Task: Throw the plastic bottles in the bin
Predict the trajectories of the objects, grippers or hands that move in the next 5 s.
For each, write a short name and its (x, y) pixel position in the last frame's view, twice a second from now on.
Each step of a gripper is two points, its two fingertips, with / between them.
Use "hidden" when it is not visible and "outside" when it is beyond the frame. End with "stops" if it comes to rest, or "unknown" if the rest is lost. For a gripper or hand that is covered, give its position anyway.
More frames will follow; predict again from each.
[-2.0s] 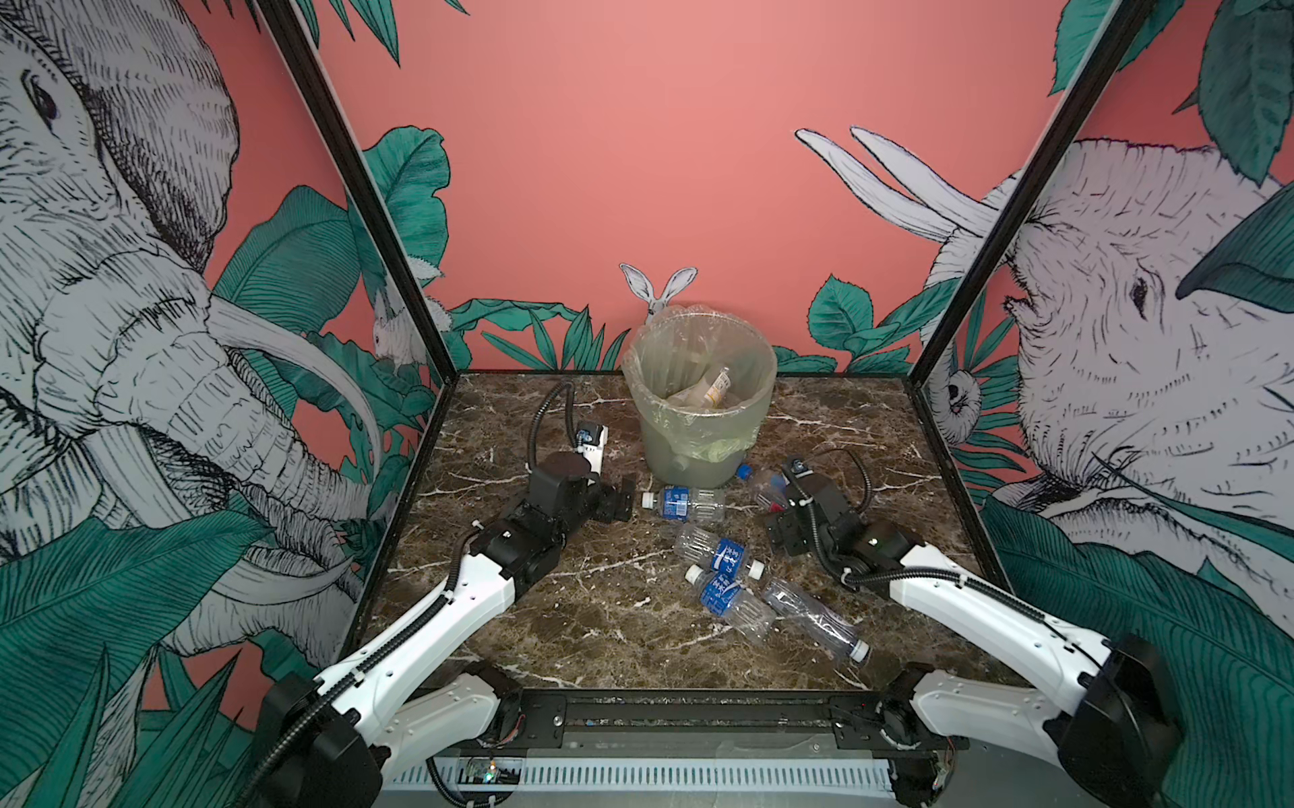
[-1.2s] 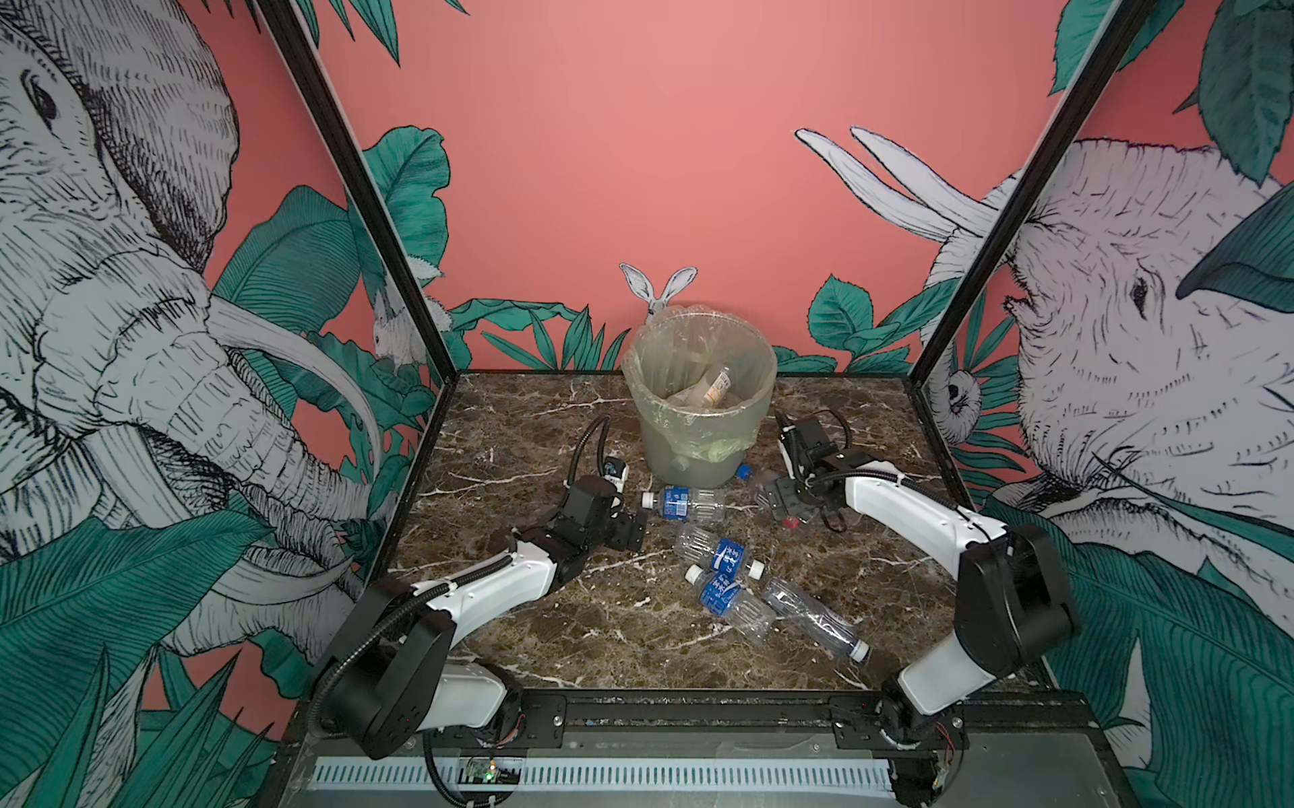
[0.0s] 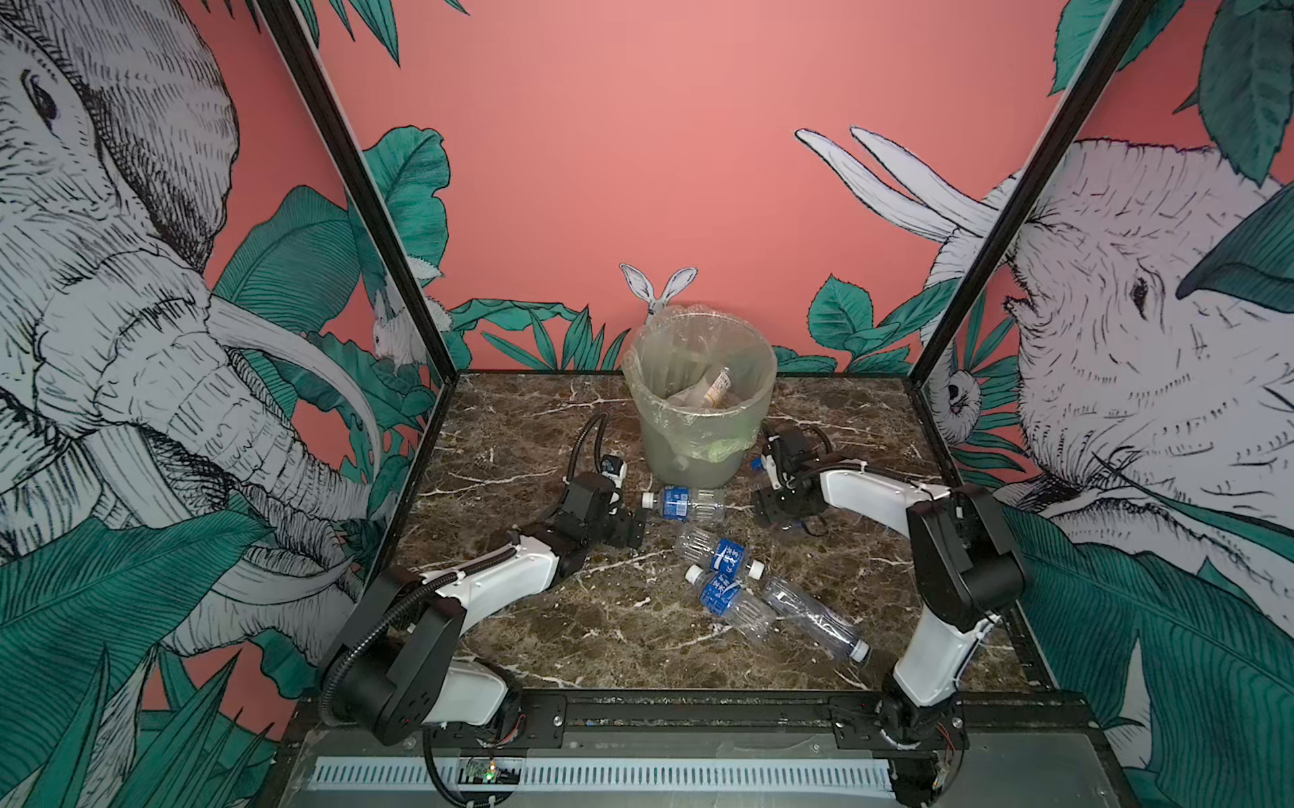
blue-capped plastic bottle: (776, 495) (776, 497) (774, 501) (774, 505) (776, 521) (774, 524) (761, 446) (724, 371) (695, 356) stops
right gripper: (760, 515)/(799, 505) (762, 518)/(797, 508) (764, 529)/(795, 521) (766, 541)/(795, 533) (770, 566)/(799, 555) (769, 574)/(800, 563) (751, 500)/(789, 488) (705, 376)/(743, 382) (700, 355)/(726, 378) (732, 403)/(743, 433) (758, 462)/(766, 496)

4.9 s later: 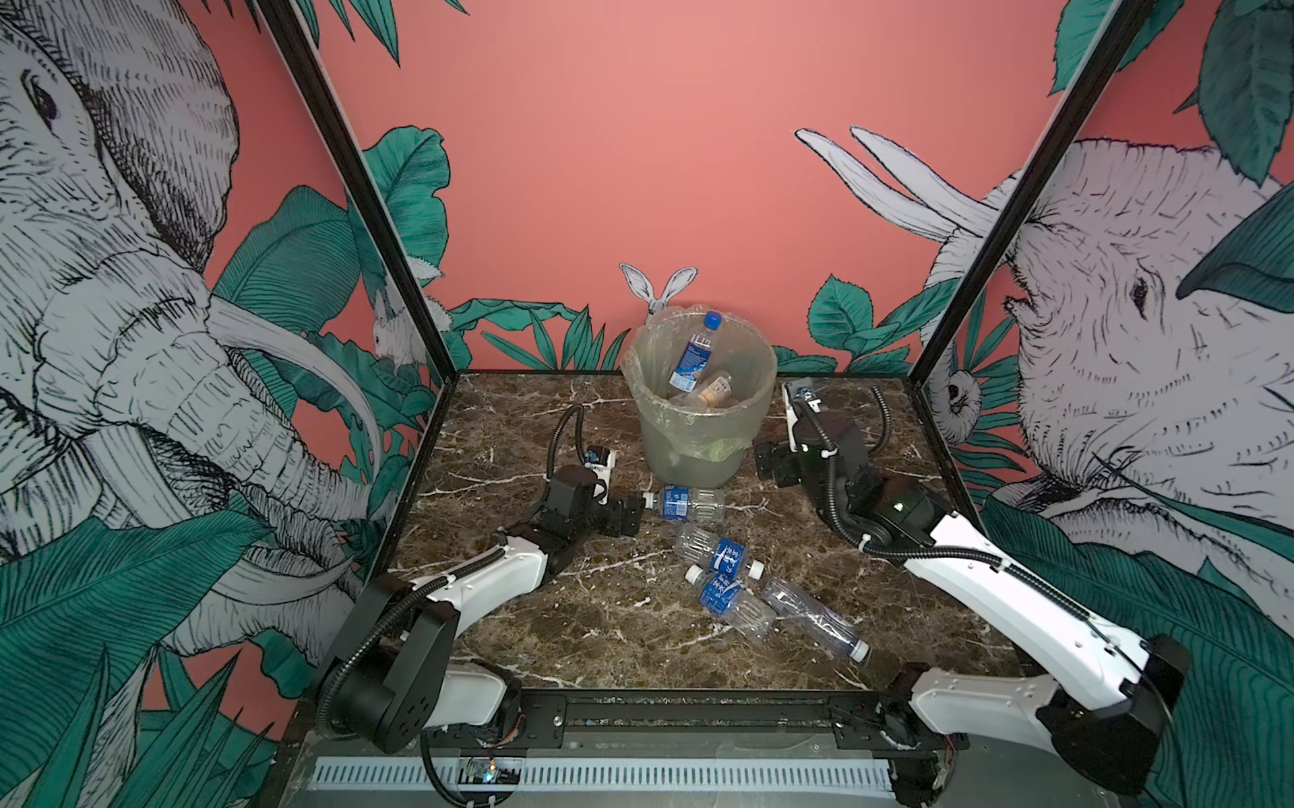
clear unlabeled plastic bottle: (815, 620) (815, 620) (815, 620) (815, 620) (817, 619) (818, 618) (820, 617) (821, 614) (818, 614) (814, 608) (803, 575)
right gripper: (756, 446)/(764, 479) (765, 511)/(776, 549) (767, 549)/(789, 581) (766, 571)/(799, 586) (769, 586)/(804, 587) (773, 600)/(809, 588) (781, 609)/(817, 592) (793, 614)/(827, 598) (795, 620)/(829, 605) (794, 617)/(829, 608) (786, 586)/(820, 581)

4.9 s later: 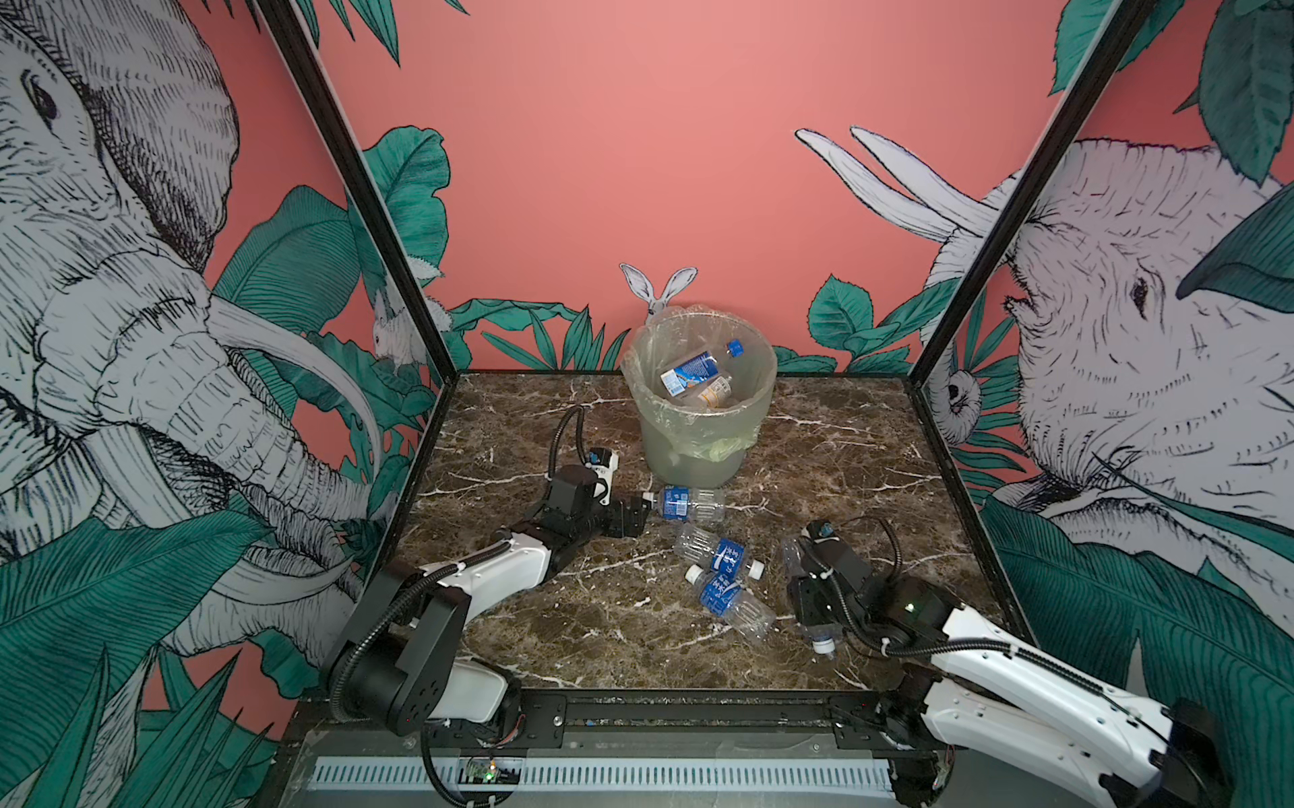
clear unlabeled plastic bottle: (809, 592) (782, 507) (755, 422) (728, 337) (733, 376) stops
right gripper: (793, 606)/(827, 598) (760, 507)/(791, 512) (726, 408)/(756, 426) (693, 309)/(720, 339) (732, 366)/(740, 403) (761, 465)/(768, 503) (771, 535)/(781, 574) (744, 586)/(763, 621) (719, 621)/(744, 603) (710, 626)/(738, 598) (702, 628)/(732, 604)

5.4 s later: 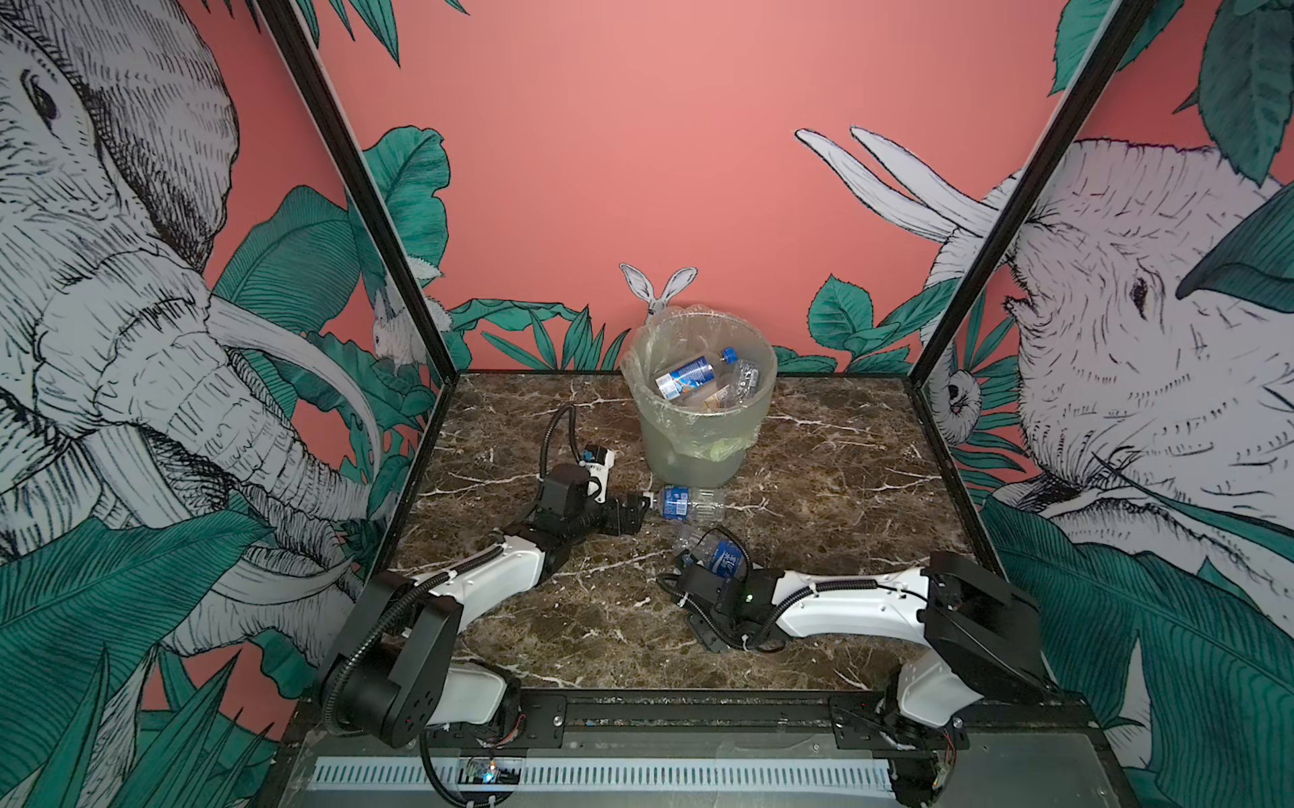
white-capped bottle with blue label: (710, 608) (720, 596) (752, 572) (757, 492) (735, 348) (704, 382) (693, 390) stops
right gripper: (693, 630)/(724, 606) (716, 628)/(744, 608) (748, 616)/(778, 598) (742, 531)/(778, 520) (708, 374)/(746, 377) (728, 366)/(739, 400) (751, 459)/(759, 493) (736, 519)/(750, 553) (708, 553)/(730, 570) (694, 570)/(722, 553) (688, 575)/(719, 553)

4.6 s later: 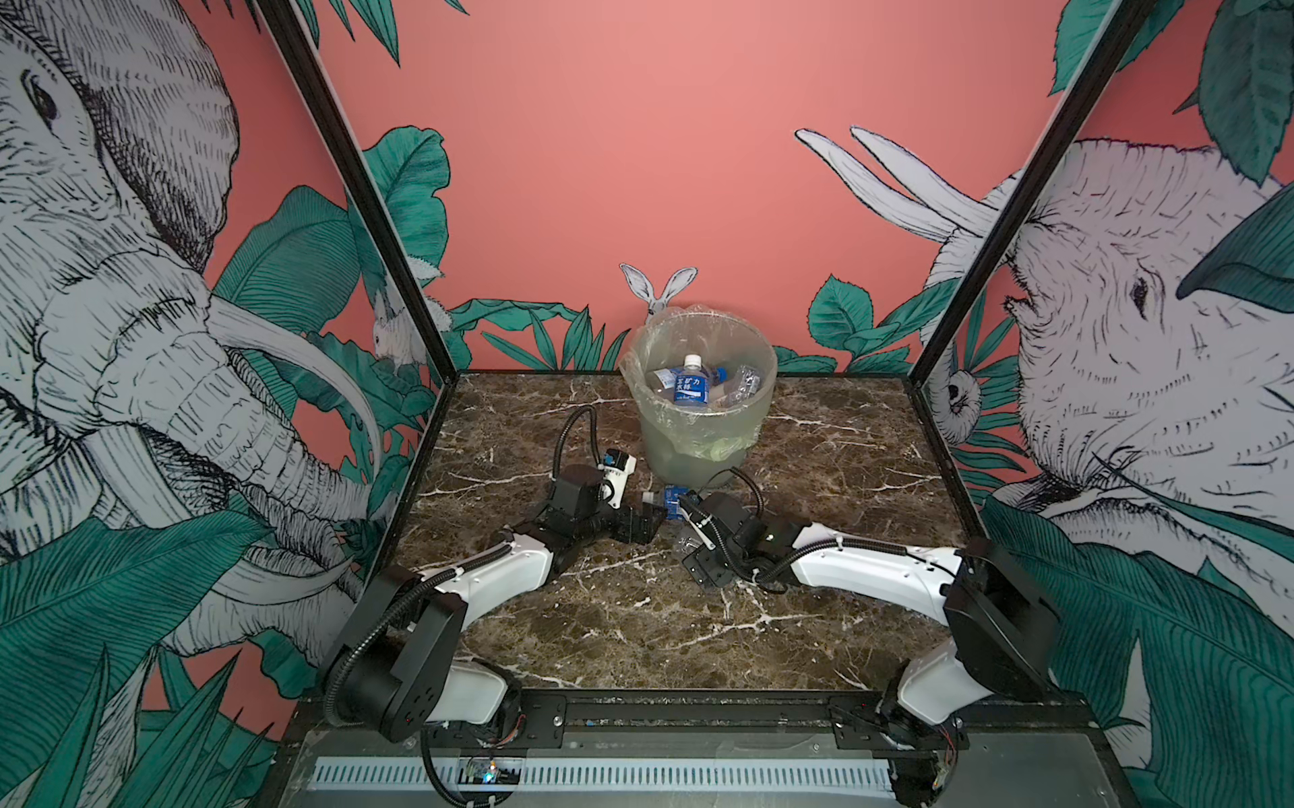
white-capped bottle with blue label: (714, 558) (711, 561) (710, 564) (718, 568) (735, 573) (767, 547) (767, 440) (722, 337) (686, 360) (689, 380) (689, 380)
left gripper: (665, 511)/(651, 541) (667, 512)/(651, 543) (667, 513)/(651, 543) (668, 513)/(652, 543) (670, 513)/(653, 543) (671, 513)/(655, 543) (672, 513)/(655, 543) (673, 513)/(655, 543) (676, 514)/(658, 544) (683, 517)/(665, 547) (702, 531)/(679, 558)
right gripper: (692, 574)/(720, 549) (688, 575)/(719, 553) (686, 578)/(719, 557) (700, 586)/(731, 564) (723, 594)/(751, 573) (755, 573)/(786, 555) (751, 462)/(785, 452) (724, 353)/(750, 367) (749, 415)/(755, 454) (793, 519)/(799, 555) (805, 537)/(809, 572)

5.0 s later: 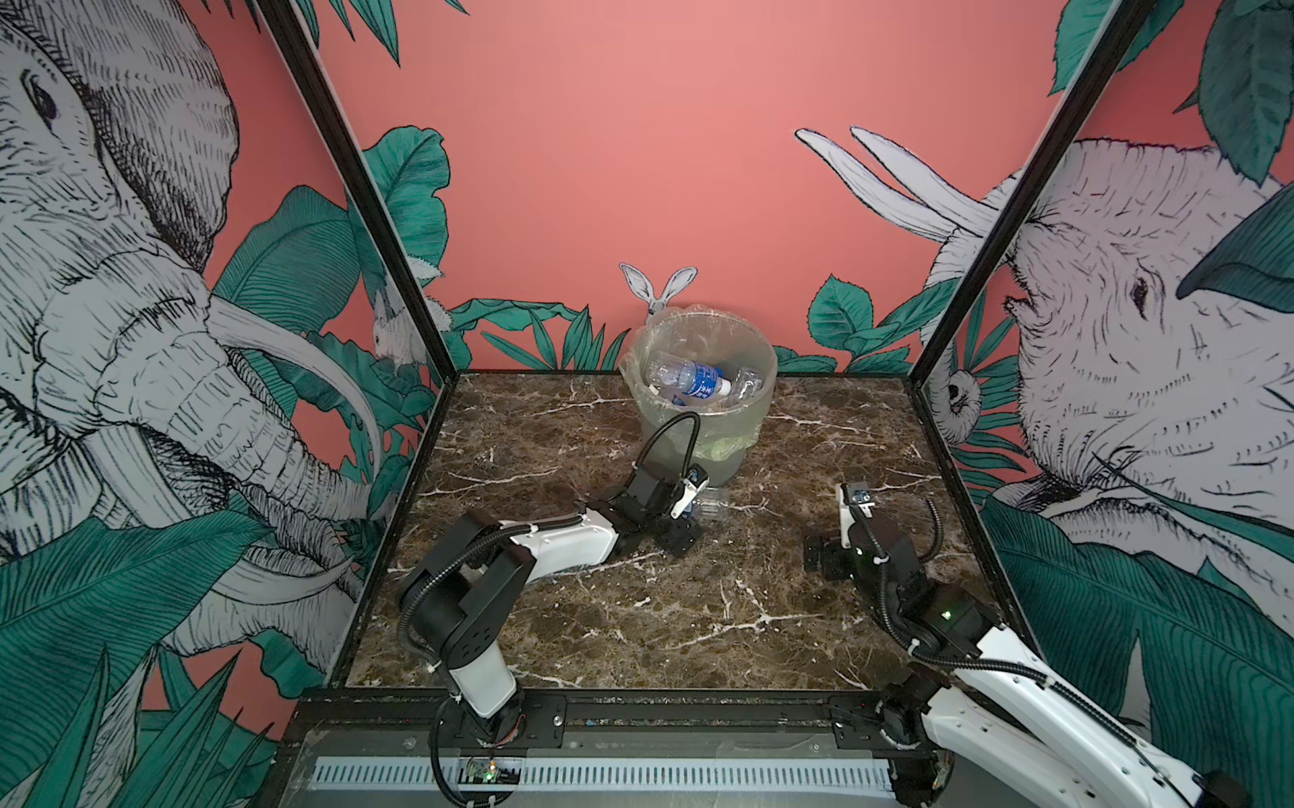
white-capped bottle with blue label: (692, 511) (704, 525) (707, 525) (710, 525) (710, 527) (708, 539) (716, 540) (723, 534) (723, 528) (726, 535) (732, 543)
left gripper: (702, 531)/(679, 558) (720, 553)/(692, 576) (734, 548)/(707, 571) (745, 527)/(724, 548) (733, 527)/(702, 549) (728, 539)/(694, 556) (750, 541)/(723, 564) (750, 538)/(721, 557) (733, 536)/(703, 552) (750, 551)/(718, 568) (758, 549)/(724, 568)

